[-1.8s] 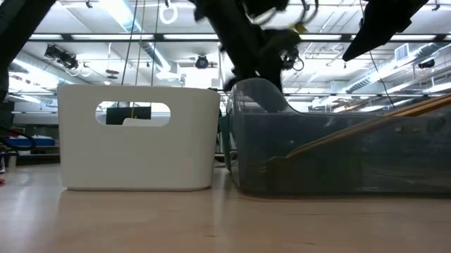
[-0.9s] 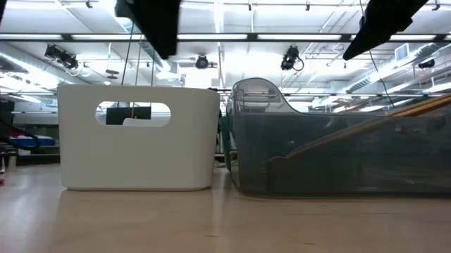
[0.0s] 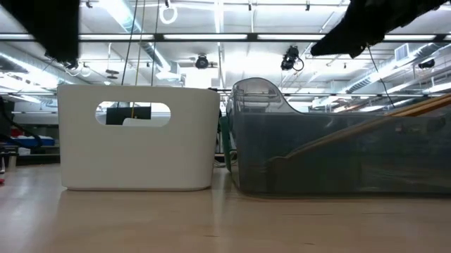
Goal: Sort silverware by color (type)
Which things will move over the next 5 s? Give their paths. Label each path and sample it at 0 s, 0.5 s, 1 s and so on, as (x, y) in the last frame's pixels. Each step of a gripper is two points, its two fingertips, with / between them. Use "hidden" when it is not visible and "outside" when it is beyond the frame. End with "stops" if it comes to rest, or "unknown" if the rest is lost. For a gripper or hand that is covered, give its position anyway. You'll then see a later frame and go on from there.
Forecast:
red-handled metal fork: (1, 181) (1, 181) (1, 181) (1, 181) (1, 181) (1, 181) (1, 181) (2, 180) (7, 175) (13, 164) (16, 138)
robot's left gripper: (58, 61)/(70, 60) outside/(6, 116) (28, 105)/(20, 108) (23, 122)/(12, 126) outside outside outside outside outside outside (5, 135)/(5, 135)
robot's right gripper: (310, 52)/(310, 55) (311, 64)/(309, 66) (313, 62)/(310, 64) (311, 64)/(309, 65) (296, 34)/(294, 35) (293, 6)/(290, 8) (301, 10)/(298, 13) (304, 6)/(299, 9) (304, 6)/(299, 9) (304, 6)/(299, 9) (300, 13)/(296, 16)

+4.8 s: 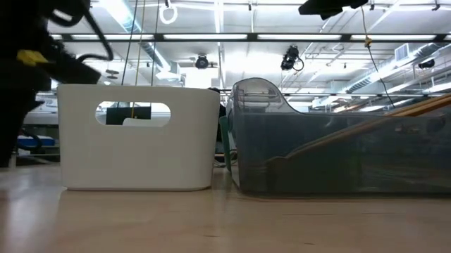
red-handled metal fork: (14, 157) (74, 96) (184, 62) (274, 66) (283, 101) hidden hidden hidden hidden hidden hidden
robot's left gripper: outside (69, 79)/(69, 79) (201, 66)/(201, 65) (279, 70)/(279, 69) (282, 103)/(282, 103) (280, 139)/(280, 139) (276, 150)/(279, 149) (249, 111)/(252, 109) (213, 118)/(215, 117) (210, 119)/(212, 119) (207, 108)/(208, 108)
robot's right gripper: (302, 10)/(298, 13) (299, 14)/(296, 17) (315, 43)/(315, 48) (338, 74)/(340, 76) (338, 71)/(340, 72) (342, 66)/(343, 68) (344, 62)/(344, 64) (339, 63)/(340, 64) (323, 65)/(323, 66) (304, 68)/(305, 69) (321, 103)/(324, 104)

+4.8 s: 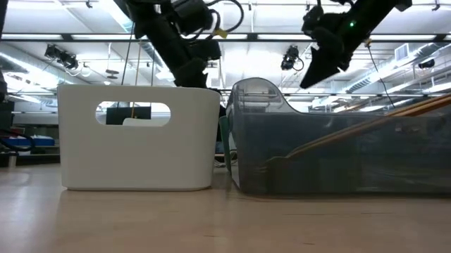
teal-handled metal fork: hidden hidden hidden hidden hidden hidden hidden hidden (349, 87) (320, 79) (268, 67)
robot's left gripper: (214, 109)/(215, 109) (199, 104)/(200, 105) (195, 108)/(196, 108) (194, 108)/(195, 109) (194, 108)/(195, 109) (195, 108)/(195, 109) (194, 108)/(195, 109) (191, 70)/(192, 68) (186, 62)/(185, 60) (166, 56)/(166, 54) (154, 58)/(152, 55)
robot's right gripper: (301, 87)/(303, 88) (348, 123)/(350, 124) (365, 152)/(368, 152) (368, 165)/(371, 165) (365, 163)/(368, 163) (374, 171)/(377, 171) (388, 177)/(390, 177) (395, 155)/(395, 155) (377, 110)/(377, 110) (321, 83)/(321, 83) (261, 66)/(261, 67)

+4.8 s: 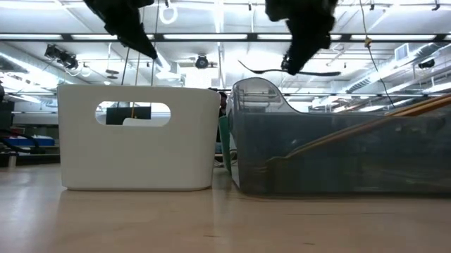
teal-handled metal fork: (290, 72) (234, 61) (184, 56) (159, 74) (150, 103) (144, 120) hidden hidden hidden hidden hidden
white plastic basket: (139, 137) (139, 137) (139, 137) (139, 137) (139, 137) (143, 135) (150, 134) stops
robot's left gripper: (157, 57)/(156, 54) (150, 76)/(148, 74) (144, 46)/(142, 44) (145, 39)/(142, 37) (142, 42)/(140, 41) (141, 44)/(138, 43) (138, 41)/(134, 39) stops
robot's right gripper: (291, 74)/(291, 74) (218, 54)/(219, 55) (174, 52)/(174, 54) (152, 71)/(153, 73) (156, 105)/(157, 106) (165, 122)/(167, 124) (162, 118)/(170, 126) (175, 72)/(181, 80) (213, 91)/(216, 94) (233, 108)/(236, 110) (272, 122)/(273, 122)

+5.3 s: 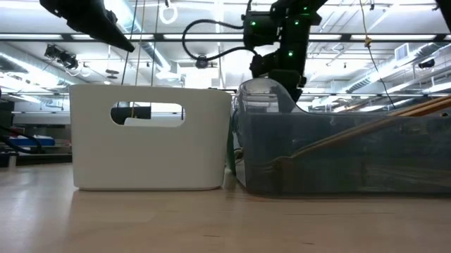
long copper-brown fork: hidden hidden hidden hidden hidden hidden hidden (344, 97) (337, 82) (343, 69) (351, 63)
robot's left gripper: (134, 49)/(131, 47) (133, 50)/(130, 48) (137, 45)/(133, 43) (139, 41)/(136, 39) stops
robot's right gripper: (283, 120)/(284, 119) (310, 117)/(312, 117) (335, 126)/(337, 126) (359, 141)/(362, 141) (386, 159)/(390, 158) (401, 174)/(404, 173) (392, 158)/(393, 158) (348, 109)/(349, 109) (332, 88)/(332, 89) (330, 75)/(330, 76) (368, 57)/(367, 60)

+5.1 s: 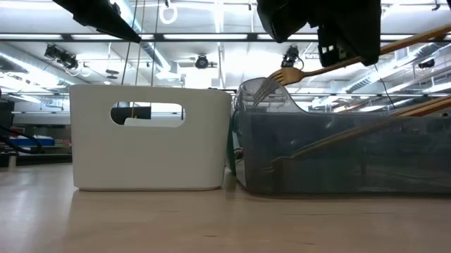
long copper-brown fork: (352, 62) (355, 82) (356, 96) (358, 105) (363, 122) (365, 129) stops
robot's left gripper: (140, 39)/(138, 37) (140, 40)/(137, 37) (140, 40)/(137, 38) (139, 41)/(136, 39) (139, 42)/(136, 39) (139, 42)/(136, 39) (139, 42)/(136, 39) (139, 42)/(136, 39) (146, 72)/(145, 70) (151, 101)/(152, 100) (160, 129)/(161, 127)
robot's right gripper: (373, 57)/(372, 60) (353, 84)/(353, 86) (347, 101)/(347, 104) (345, 111)/(345, 116) (361, 97)/(361, 105) (379, 94)/(377, 98) (377, 98)/(375, 100) (379, 95)/(377, 97) (370, 98)/(372, 98) (350, 106)/(352, 106) (326, 82)/(330, 81)

